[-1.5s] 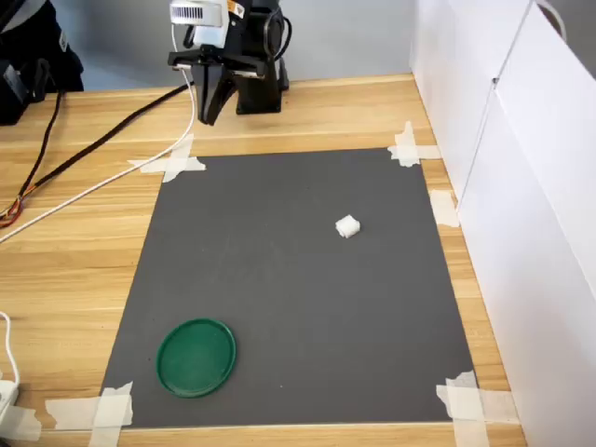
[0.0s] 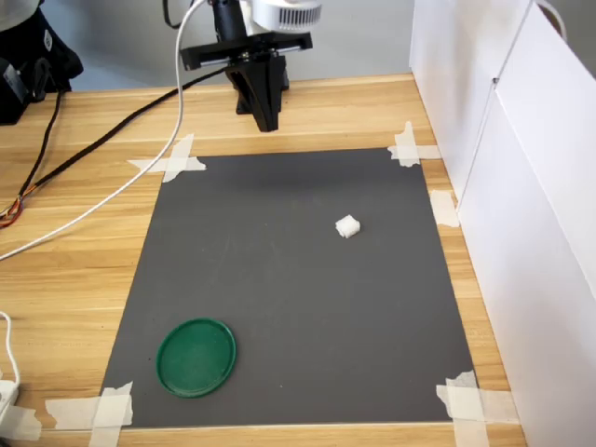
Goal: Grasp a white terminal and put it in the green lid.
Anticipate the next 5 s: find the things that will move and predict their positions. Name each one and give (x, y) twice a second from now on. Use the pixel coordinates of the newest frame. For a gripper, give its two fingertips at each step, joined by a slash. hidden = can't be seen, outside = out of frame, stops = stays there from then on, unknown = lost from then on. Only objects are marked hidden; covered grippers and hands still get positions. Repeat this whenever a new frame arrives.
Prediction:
white terminal block: (347, 226) (347, 226) (347, 226) (347, 226) (347, 226) (347, 226) (347, 226) (348, 226) (348, 224) (295, 248) (229, 291)
gripper: (266, 130)/(266, 130) (316, 152)/(316, 152) (331, 163)/(318, 185) (361, 150)/(338, 184) (364, 185)/(341, 217) (366, 200)/(344, 233) (364, 208)/(341, 240) (360, 213)/(339, 241) (355, 218)/(343, 234) (328, 228)/(308, 247) (228, 284)/(199, 303)

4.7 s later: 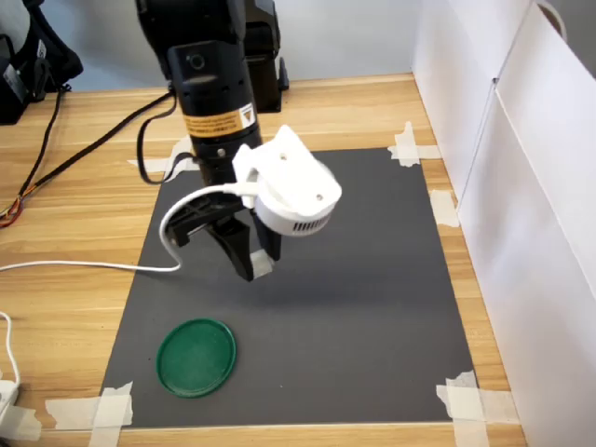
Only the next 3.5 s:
white terminal block: (260, 264) (209, 309) (190, 333) (191, 341) (192, 349) stops
gripper: (285, 247)/(260, 266) (210, 301)/(182, 320) (203, 331)/(177, 352) (210, 329)/(169, 361) (207, 286)/(172, 303) (168, 147)/(168, 147) (210, 117)/(210, 117) (230, 124)/(230, 124)

